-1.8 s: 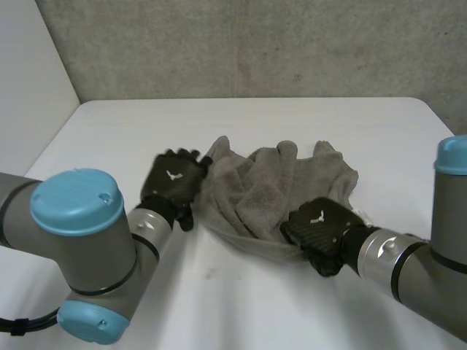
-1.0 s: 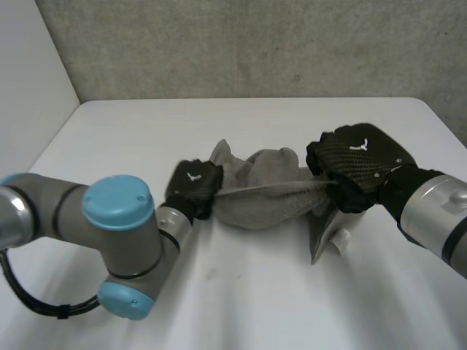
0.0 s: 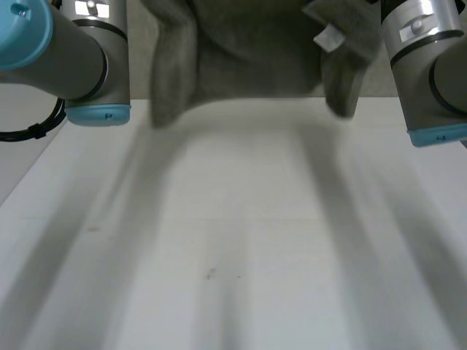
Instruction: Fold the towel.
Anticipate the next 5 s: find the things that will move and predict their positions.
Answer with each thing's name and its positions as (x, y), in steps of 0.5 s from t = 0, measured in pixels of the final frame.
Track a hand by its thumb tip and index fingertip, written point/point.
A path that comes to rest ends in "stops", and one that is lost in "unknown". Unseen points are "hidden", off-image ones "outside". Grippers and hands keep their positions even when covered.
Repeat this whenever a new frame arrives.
gray towel: (259, 40) (254, 134) (250, 173) (248, 174) (248, 163) (248, 108) (248, 54) (249, 27) (256, 109) (264, 190) (266, 213)
left robot hand: outside (144, 187)/(152, 164) (140, 187)/(147, 163) (137, 188)/(144, 163) (139, 189)/(145, 164) outside outside outside outside (147, 189)/(153, 173) (154, 170)/(164, 150)
right robot hand: outside (314, 206)/(296, 187) (328, 221)/(315, 193) (338, 230)/(332, 196) (331, 220)/(330, 190) outside outside outside outside (390, 212)/(377, 201) (372, 191)/(359, 174)

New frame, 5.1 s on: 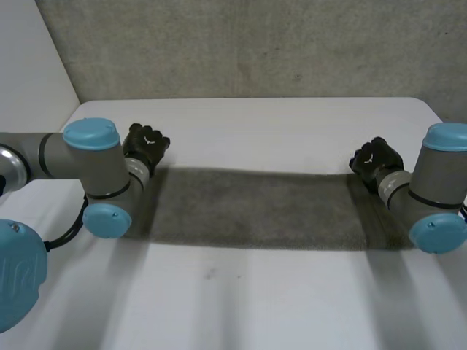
gray towel: (266, 210) (266, 211) (298, 213) (305, 216) (261, 222) (269, 225) (237, 227) stops
left robot hand: (156, 163)/(167, 143) (147, 192)/(165, 140) (164, 202)/(175, 139) (153, 198)/(161, 129) (159, 201)/(169, 131) (200, 232)/(216, 167) (144, 209)/(149, 138) (212, 214)/(220, 144) (200, 246)/(206, 179) (121, 150)/(126, 64) (116, 128)/(115, 32)
right robot hand: (366, 184)/(352, 166) (397, 228)/(369, 177) (446, 214)/(433, 190) (357, 158)/(337, 132) (219, 226)/(201, 198) (343, 242)/(328, 219) (191, 264)/(174, 249) (282, 219)/(261, 155) (282, 233)/(257, 179) (399, 111)/(399, 30) (380, 127)/(371, 48)

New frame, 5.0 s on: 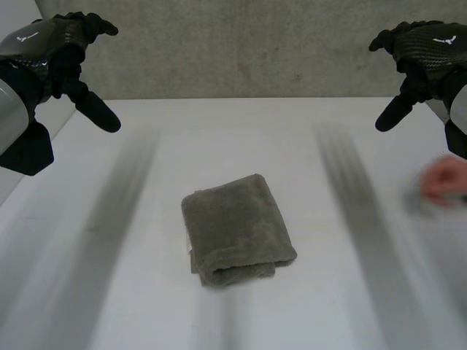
gray towel: (238, 230) (238, 226) (332, 222) (266, 262) (266, 262) (269, 203) (244, 179) (223, 217) (225, 213) (224, 208) (221, 181)
left robot hand: (116, 128)/(115, 32) (121, 127)/(120, 31) (123, 128)/(121, 33) (127, 134)/(127, 44) (217, 228)/(228, 183) (192, 106)/(200, 82) (166, 164)/(179, 144) (188, 222)/(205, 162) (171, 284)/(185, 217) (158, 264)/(165, 237) (131, 172)/(138, 150)
right robot hand: (380, 127)/(371, 48) (366, 134)/(350, 58) (364, 140)/(348, 65) (363, 143)/(347, 69) (330, 246)/(301, 202) (325, 104)/(306, 77) (304, 206)/(284, 184) (298, 221)/(284, 203) (308, 201)/(297, 184) (313, 194)/(300, 176) (324, 173)/(306, 153)
human hand: (429, 197)/(423, 184) (265, 170)/(262, 162) (286, 160)/(279, 152) outside outside outside outside outside outside outside outside

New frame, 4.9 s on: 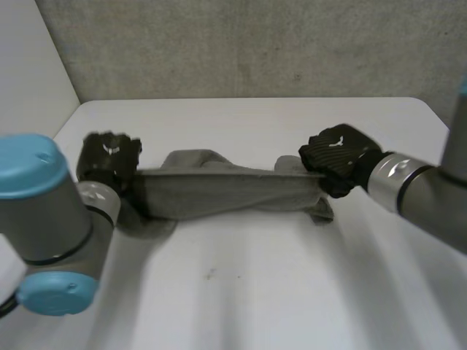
gray towel: (219, 190) (230, 146) (240, 101) (240, 145) (238, 187) (239, 187) (239, 187) (243, 185) (257, 207) (269, 235) (270, 220)
left robot hand: (131, 181)/(137, 159) (132, 138)/(139, 115) (133, 96)/(141, 70) (141, 164)/(152, 136) (131, 215)/(142, 188) (123, 212)/(132, 188) (126, 215)/(135, 190) (125, 219)/(134, 193) (109, 249)/(124, 223) (110, 248)/(128, 223) (139, 186)/(148, 162)
right robot hand: (323, 181)/(305, 162) (329, 141)/(311, 119) (335, 102)/(317, 77) (334, 182)/(314, 151) (356, 247)/(331, 211) (369, 241)/(347, 209) (365, 225)/(350, 202) (378, 206)/(366, 187) (418, 237)/(403, 217) (433, 259)/(412, 239) (416, 213)/(397, 193)

